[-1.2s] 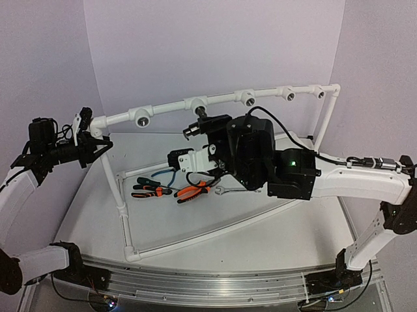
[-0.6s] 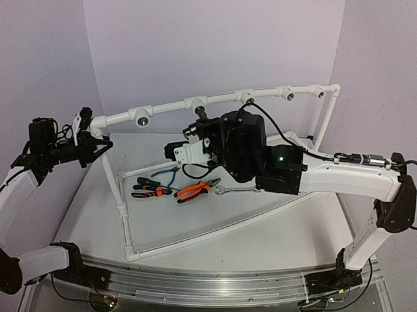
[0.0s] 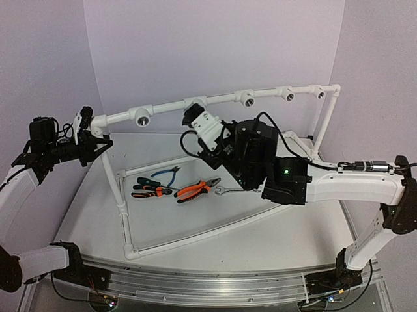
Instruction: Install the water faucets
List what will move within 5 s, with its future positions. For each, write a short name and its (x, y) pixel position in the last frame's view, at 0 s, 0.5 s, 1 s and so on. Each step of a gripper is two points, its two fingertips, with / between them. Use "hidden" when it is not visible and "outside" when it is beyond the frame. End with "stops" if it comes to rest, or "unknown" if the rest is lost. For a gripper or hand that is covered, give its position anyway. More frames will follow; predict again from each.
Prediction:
robot's right gripper: (202, 128)/(209, 122) (214, 116)/(218, 115) (207, 131)/(224, 105) (194, 129)/(199, 113) (195, 120)/(200, 112) (193, 123)/(202, 114) (192, 123)/(203, 114) (191, 123)/(203, 113) (201, 128)/(219, 116) (206, 135)/(226, 119) (193, 76)/(213, 68)

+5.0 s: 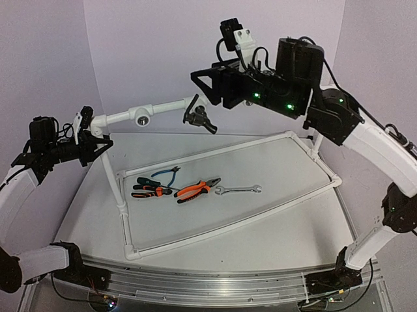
robot's left gripper: (110, 139)/(112, 142) (109, 139)/(112, 142) (110, 139)/(112, 142) (110, 139)/(112, 142) (110, 139)/(112, 142) (110, 139)/(112, 142) (109, 139)/(112, 142) (109, 139)/(112, 142) (109, 139)/(112, 142) (105, 138)/(114, 147) (84, 142)/(97, 146)
robot's right gripper: (193, 76)/(213, 68) (187, 96)/(190, 95) (192, 105)/(194, 105) (196, 128)/(200, 127) (197, 104)/(210, 102) (195, 109)/(199, 108) (196, 120)/(196, 120) (215, 118)/(215, 118) (277, 122)/(278, 122) (286, 152)/(307, 157) (304, 168)/(322, 183)

